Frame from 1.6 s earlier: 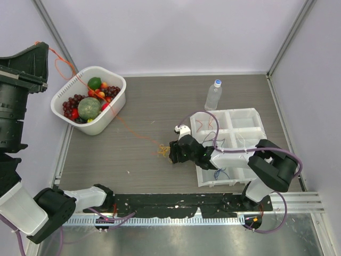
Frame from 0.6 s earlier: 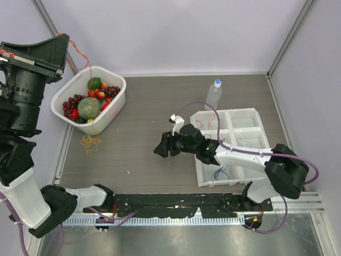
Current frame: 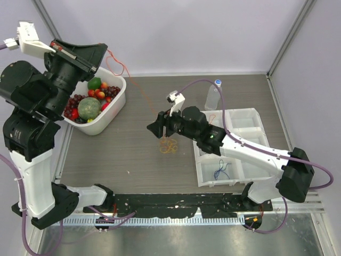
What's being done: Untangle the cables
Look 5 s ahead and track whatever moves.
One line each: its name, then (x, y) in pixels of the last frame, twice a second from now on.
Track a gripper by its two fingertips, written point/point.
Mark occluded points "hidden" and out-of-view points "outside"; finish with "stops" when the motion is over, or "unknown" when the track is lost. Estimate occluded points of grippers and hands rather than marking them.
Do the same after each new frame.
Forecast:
orange cable: (127, 76) (131, 78) (135, 80) (135, 81) (143, 84) (163, 113) (165, 110) (166, 105) (168, 100) (170, 94) (169, 87)
yellow cable: (168, 145) (162, 145) (156, 146) (155, 146) (150, 148) (169, 168) (170, 157) (170, 144) (169, 136) (166, 132) (162, 116)
robot's left gripper: (105, 44)/(105, 44) (115, 48)/(115, 48) (119, 50)/(119, 50) (118, 52)/(118, 52) (123, 53)/(123, 53) (132, 98)/(149, 87) (142, 139)/(155, 131) (152, 145)/(163, 142) (155, 141)/(164, 140) (159, 139)/(167, 138) (164, 136)/(174, 136)
robot's right gripper: (148, 127)/(157, 121) (151, 118)/(161, 113) (147, 118)/(158, 110) (144, 114)/(156, 107) (142, 111)/(143, 111) (161, 108)/(162, 108) (168, 106)/(168, 106) (165, 98)/(165, 98) (164, 88)/(164, 88) (162, 78)/(163, 78) (164, 68)/(165, 69)

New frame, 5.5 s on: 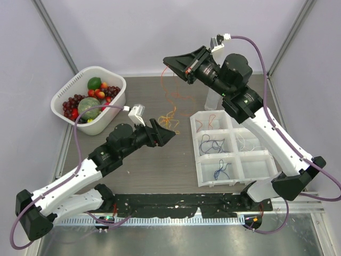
orange cable: (175, 91) (175, 87) (176, 88) (174, 83) (176, 74) (191, 74) (197, 96) (203, 117) (212, 123) stops
yellow cable: (169, 120) (167, 111) (170, 110) (163, 115) (153, 136) (142, 146) (141, 148) stops
robot's left gripper: (164, 132)/(174, 132) (166, 122)/(176, 124) (166, 115)/(174, 116) (171, 113)/(171, 113) (160, 132)/(160, 132) (142, 153)/(142, 153) stops
robot's right gripper: (165, 60)/(165, 60) (166, 52)/(166, 52) (163, 52)/(163, 52) (160, 51)/(160, 51) (164, 29)/(164, 29) (171, 9)/(171, 9) (177, 65)/(177, 66) (193, 89)/(193, 89) (219, 90)/(219, 91) (212, 92)/(213, 93) (211, 83)/(211, 83)

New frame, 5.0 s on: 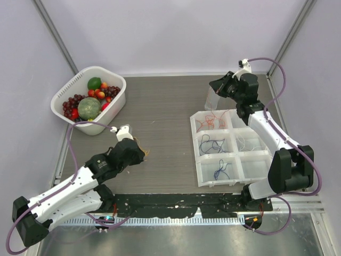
orange cable: (212, 121) (211, 122) (207, 125) (205, 127) (205, 124) (208, 123) (210, 124) (214, 122) (215, 122) (213, 122) (210, 124)
robot's right gripper: (211, 84)/(211, 84) (211, 93)/(211, 93) (205, 116)/(205, 116) (192, 121)/(192, 121) (205, 113)/(205, 113) (210, 117)/(210, 117) (208, 114)/(217, 119) (235, 108)/(245, 113) (231, 107)/(237, 109) (225, 108)/(227, 109) (217, 122)/(217, 122)

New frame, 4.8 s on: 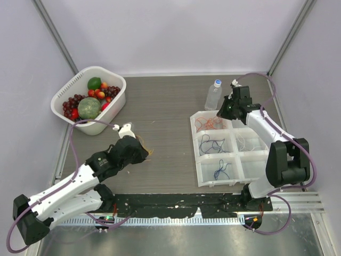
yellow cable: (146, 149) (151, 148) (160, 159) (157, 165) (156, 164) (156, 163) (155, 159) (150, 145) (167, 146) (193, 144) (229, 141)
robot's left gripper: (147, 153)/(147, 153) (152, 151)/(152, 151) (152, 156)/(161, 154) (142, 164)/(153, 160) (139, 163)/(149, 155) (144, 158)/(151, 153) (147, 150)/(147, 150) (129, 135)/(129, 135) (134, 136)/(134, 136) (144, 143)/(154, 136) (145, 143)/(156, 136)
robot's right gripper: (218, 115)/(219, 115) (217, 123)/(219, 124) (189, 126)/(200, 126) (164, 158)/(174, 157) (158, 160)/(166, 161) (159, 161)/(164, 162) (166, 159)/(166, 159) (181, 147)/(182, 147) (189, 139)/(189, 139) (209, 130)/(210, 130) (282, 119)/(282, 119)

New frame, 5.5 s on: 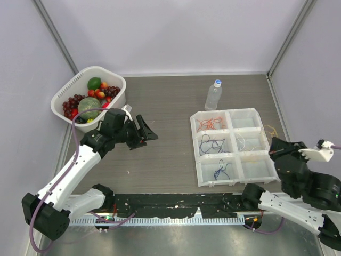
yellow cable: (264, 138) (258, 144) (261, 146) (262, 152) (257, 161) (254, 169) hidden (252, 170) (252, 170) (254, 169) (251, 163)
robot's right gripper: (274, 138)/(274, 138) (266, 143)/(266, 143) (272, 146)/(272, 146) (283, 151)/(283, 151) (271, 153)/(271, 154) (267, 151)/(270, 155) (225, 161)/(237, 166) (238, 157)/(251, 166) (245, 166)/(245, 166) (257, 159)/(258, 160) (254, 147)/(263, 155)

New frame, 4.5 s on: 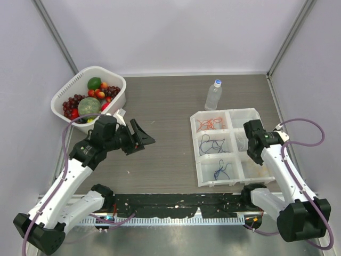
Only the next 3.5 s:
yellow cable: (254, 169) (251, 163) (253, 167) (254, 167) (254, 169) (253, 168) stops
robot's right gripper: (257, 159)/(258, 160) (253, 146)/(262, 155) (237, 153)/(248, 161) (238, 157)/(243, 159) (250, 165)/(250, 165) (247, 163)/(255, 170) (249, 150)/(262, 161) (233, 121)/(247, 129)

